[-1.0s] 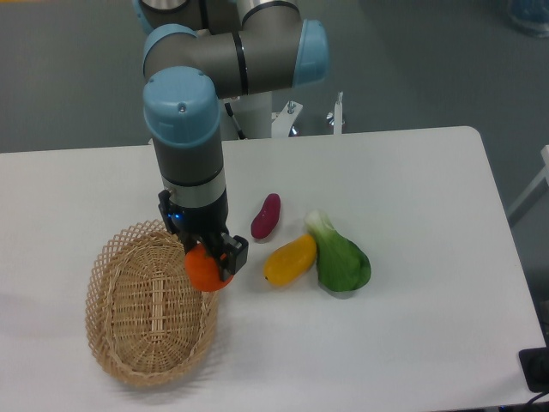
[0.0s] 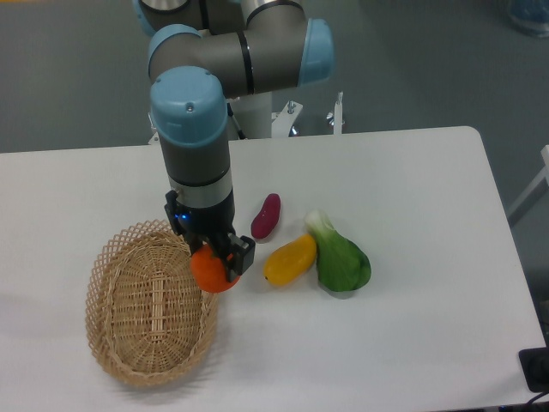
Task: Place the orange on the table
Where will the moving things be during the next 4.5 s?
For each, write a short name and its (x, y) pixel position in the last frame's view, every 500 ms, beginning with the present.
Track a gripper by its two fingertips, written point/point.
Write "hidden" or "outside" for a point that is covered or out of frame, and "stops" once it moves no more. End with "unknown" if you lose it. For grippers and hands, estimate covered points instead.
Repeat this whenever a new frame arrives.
orange: (215, 269) (275, 282) (337, 291) (382, 293) (388, 297) (382, 296) (381, 299) stops
gripper: (230, 276)/(198, 255) (273, 290)/(243, 268) (352, 301)/(324, 276) (405, 307)/(379, 282) (402, 306)/(377, 282) (396, 306)/(368, 281) (397, 308)/(368, 283) (399, 311)/(369, 285) (415, 313)/(378, 281) (428, 302)/(388, 269)

